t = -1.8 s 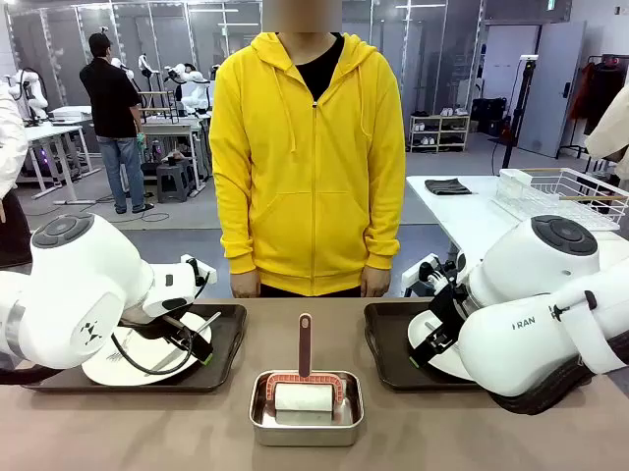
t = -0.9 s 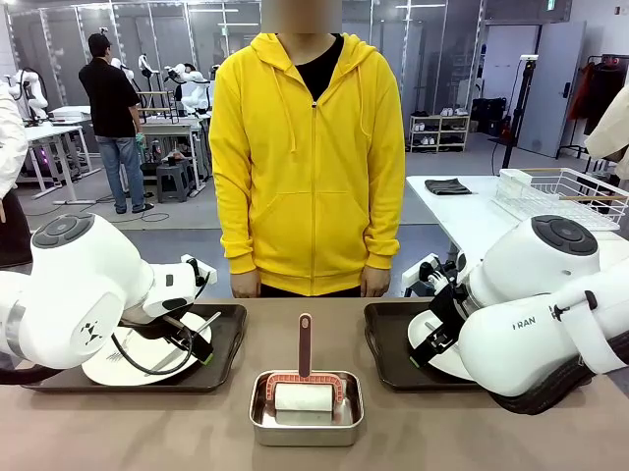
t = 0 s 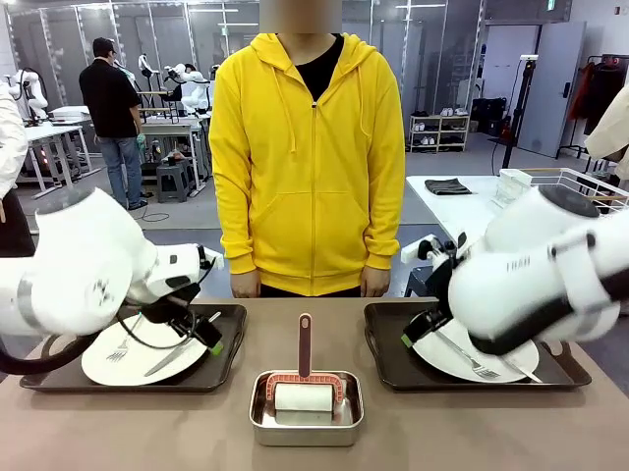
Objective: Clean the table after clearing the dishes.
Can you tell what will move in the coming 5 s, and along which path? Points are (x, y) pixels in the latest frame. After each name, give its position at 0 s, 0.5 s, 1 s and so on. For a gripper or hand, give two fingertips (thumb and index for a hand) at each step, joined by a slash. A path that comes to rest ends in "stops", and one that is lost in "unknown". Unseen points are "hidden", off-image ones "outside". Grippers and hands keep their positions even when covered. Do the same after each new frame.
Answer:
dark brown tray: (475, 345) (475, 345) (475, 345) (475, 345) (475, 345) (475, 345) (475, 345) (475, 345) (475, 345) (466, 340) (441, 324)
white plate: (473, 344) (473, 344) (473, 344) (473, 344) (473, 344) (473, 344) (473, 344) (473, 344) (473, 344) (465, 338) (444, 319)
silver fork: (462, 351) (462, 351) (462, 351) (462, 351) (462, 351) (462, 351) (462, 351) (462, 351) (462, 351) (456, 345) (440, 327)
silver knife: (502, 350) (502, 350) (502, 350) (502, 350) (502, 350) (502, 350) (502, 350) (502, 350) (502, 350) (494, 342) (470, 319)
hand on the left: (258, 297)/(251, 307) (258, 297)/(251, 307) (258, 297)/(251, 307) (258, 297)/(251, 307) (258, 297)/(251, 307) (260, 296)/(254, 306) (274, 292)/(269, 302) (288, 288)/(284, 297) (322, 292)/(316, 303) (356, 304)/(350, 318) (347, 308)/(344, 321)
hand on the right: (363, 294)/(370, 304) (363, 294)/(370, 304) (363, 294)/(370, 304) (363, 294)/(370, 304) (363, 294)/(370, 304) (366, 294)/(372, 304) (380, 293)/(387, 302) (395, 292)/(402, 300) (447, 297)/(457, 302) (497, 299)/(512, 299) (457, 280)/(471, 279)
robot's left gripper: (217, 348)/(188, 331) (193, 299)/(178, 305) (164, 292)/(166, 314) (166, 292)/(168, 313) (130, 282)/(136, 309) (17, 269)/(41, 305) outside outside stops
robot's right gripper: (440, 322)/(408, 339) (428, 312)/(409, 305) (436, 318)/(429, 289) (438, 316)/(431, 287) (471, 305)/(473, 269) (539, 293)/(553, 251) (539, 294)/(556, 251) (538, 293)/(555, 251) (538, 293)/(555, 251) (567, 300)/(579, 256) (621, 297)/outside

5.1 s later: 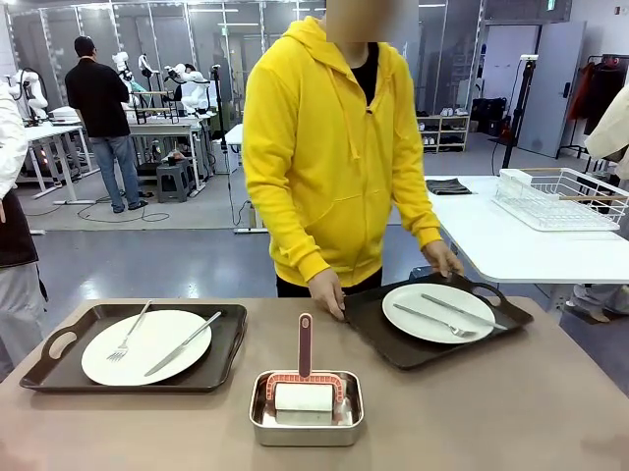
dark brown tray: (435, 319) (440, 265) (468, 223) (472, 219) (477, 215) (479, 213) (479, 213) (479, 213) hidden hidden (479, 213)
white plate: (438, 313) (443, 260) (466, 218) (469, 214) (472, 210) (474, 209) (474, 209) (474, 209) hidden hidden (474, 209)
silver fork: (435, 321) (443, 266) (471, 222) (474, 217) (477, 213) (479, 211) hidden hidden hidden hidden (479, 211)
silver knife: (464, 312) (452, 255) (469, 213) (470, 210) (471, 206) (472, 205) hidden hidden hidden hidden hidden
dark gray cloth: (447, 186) (447, 186) (447, 186) (447, 186) (447, 186) (447, 186) (447, 186) hidden hidden hidden (460, 174)
hand on the left: (343, 306)/(342, 320) (374, 280)/(371, 287) (437, 238)/(429, 245) (448, 233)/(442, 240) (459, 227)/(454, 234) (426, 239)/(419, 246) (429, 232)/(419, 241) outside outside outside outside
hand on the right: (445, 275)/(459, 274) (420, 234)/(430, 231) (425, 205)/(432, 201) outside outside (422, 193)/(431, 189) (434, 189)/(443, 188) outside outside outside outside
robot's right gripper: (624, 288)/outside outside outside outside outside outside (530, 231)/(517, 198) (414, 306)/(388, 305) (409, 330)/(385, 336) (408, 334)/(385, 341) (372, 312)/(360, 330)

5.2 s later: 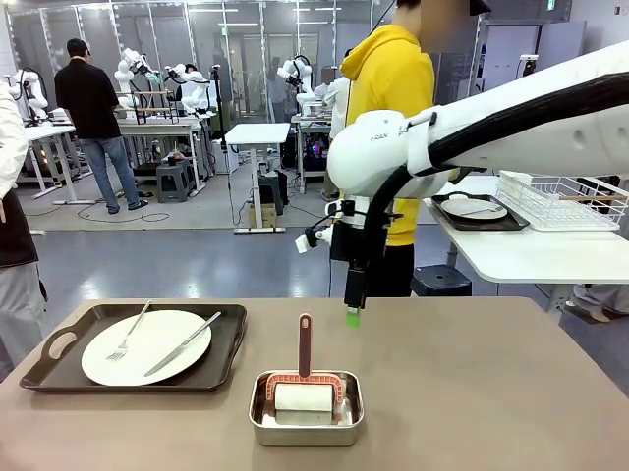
pink lint roller: (305, 376) (305, 376) (305, 376) (305, 376) (305, 376) (305, 376) (305, 374) (309, 329) (316, 315) (325, 304) (368, 305)
silver fork: (479, 211) (479, 211) hidden hidden hidden hidden hidden (485, 204) (474, 176) hidden hidden
hand on the left: outside outside outside outside outside outside outside (475, 201)/(482, 200) (466, 175)/(472, 173) (461, 168)/(466, 165) outside
robot's right gripper: (358, 310)/(350, 326) (318, 324)/(315, 342) (312, 333)/(310, 349) (311, 334)/(309, 350) (308, 345)/(306, 356) (305, 353)/(304, 355) (304, 351)/(304, 352) (314, 301)/(311, 305) (322, 291)/(318, 295) (325, 287)/(321, 290) (386, 284)/(380, 282)

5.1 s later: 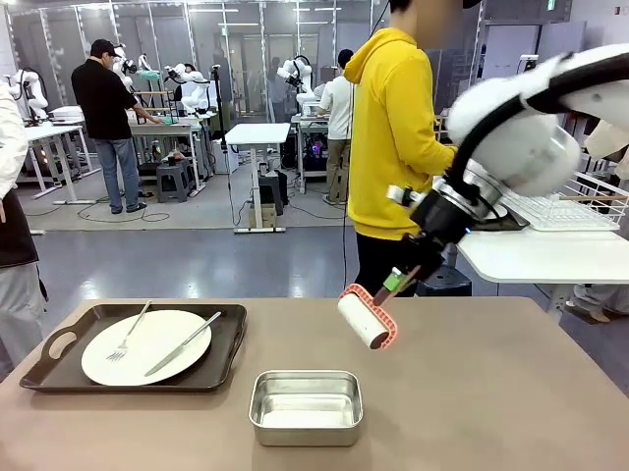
pink lint roller: (378, 305) (382, 315) (386, 324) (389, 335) (405, 340) (424, 343) (443, 346) (476, 344) (505, 340) (518, 327) (532, 315)
white plate: (474, 209) (474, 209) (474, 209) (474, 209) (474, 209) (474, 209) (474, 209) (475, 202) (475, 195) (472, 187) (469, 180)
silver fork: hidden hidden (476, 137) (498, 138) (508, 150) (512, 164) (517, 179) stops
hand on the left: outside outside (468, 150)/(471, 156) (495, 141)/(498, 147) (496, 160)/(497, 166) (488, 185)/(487, 194) (480, 210)/(478, 222) (479, 199)/(474, 209) (477, 188)/(470, 197) (471, 178)/(467, 188) (466, 169)/(464, 179)
robot's right gripper: (394, 290)/(388, 288) (404, 303)/(399, 298) (405, 315)/(399, 310) (409, 330)/(403, 324) (412, 340)/(405, 334) (425, 341)/(418, 335) (463, 340)/(456, 334) (495, 336)/(488, 331) (529, 329)/(520, 325) (547, 326)/(538, 322) (551, 302)/(542, 298)

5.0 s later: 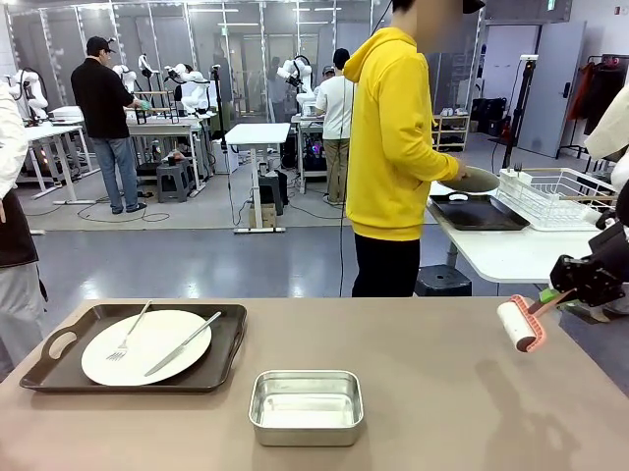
pink lint roller: (532, 315) (523, 315) (527, 314) (527, 314) (527, 314) (503, 307) (445, 299) (378, 320) (311, 348) (307, 350) (308, 364)
white plate: (469, 180) (471, 178) (473, 171) (553, 129) (575, 165) (576, 184) hidden hidden (576, 189) stops
dark gray cloth: (457, 171) (467, 170) (462, 186) (449, 175) (439, 174) hidden hidden hidden hidden hidden hidden
hand on the left: (466, 169)/(464, 179) (467, 167)/(464, 177) (473, 160)/(471, 170) (547, 127)/(542, 139) (585, 141)/(583, 155) (590, 152)/(589, 165) outside outside (401, 243)/(389, 251) (412, 235)/(399, 243) outside
robot's right gripper: (551, 302)/(542, 298) (544, 303)/(536, 298) (547, 302)/(538, 297) (546, 302)/(538, 297) (546, 302)/(538, 297) (525, 295)/(517, 292) (460, 279)/(452, 279) (364, 294)/(358, 299) (311, 323)/(306, 331) (307, 326)/(302, 334) (307, 343)/(303, 351)

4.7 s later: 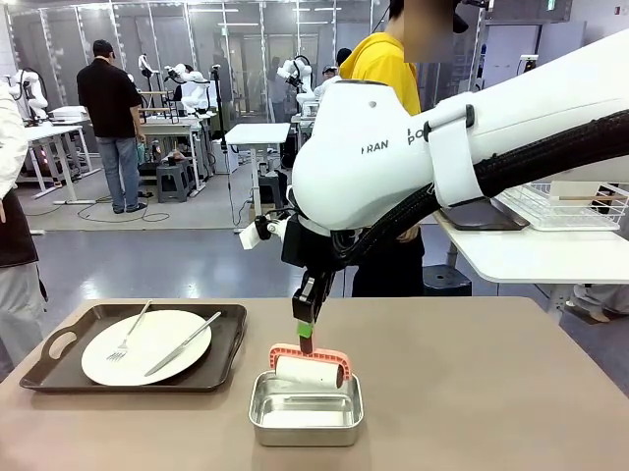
pink lint roller: (309, 349) (308, 374) (305, 370) (307, 369) (309, 369) (312, 368) (312, 367) (310, 372) (304, 381) (300, 395) (300, 395)
hand on the left: (413, 235)/(400, 242) outside outside outside outside (291, 280)/(286, 288) (239, 287)/(233, 295) (217, 291)/(211, 300) (244, 293)/(238, 303) (252, 293)/(246, 303) (250, 293)/(244, 303)
hand on the right: outside outside outside outside outside (395, 290)/(399, 299) (357, 292)/(362, 299) (340, 292)/(345, 299) (348, 293)/(354, 303) (356, 293)/(362, 304) (355, 293)/(361, 304)
robot's right gripper: (307, 327)/(302, 335) (305, 351)/(302, 358) (303, 347)/(301, 354) (299, 356)/(297, 363) (315, 348)/(314, 354) (318, 346)/(318, 352) (319, 346)/(319, 354) (319, 328)/(316, 344) (314, 314)/(309, 337) (315, 308)/(310, 332) (315, 308)/(309, 332)

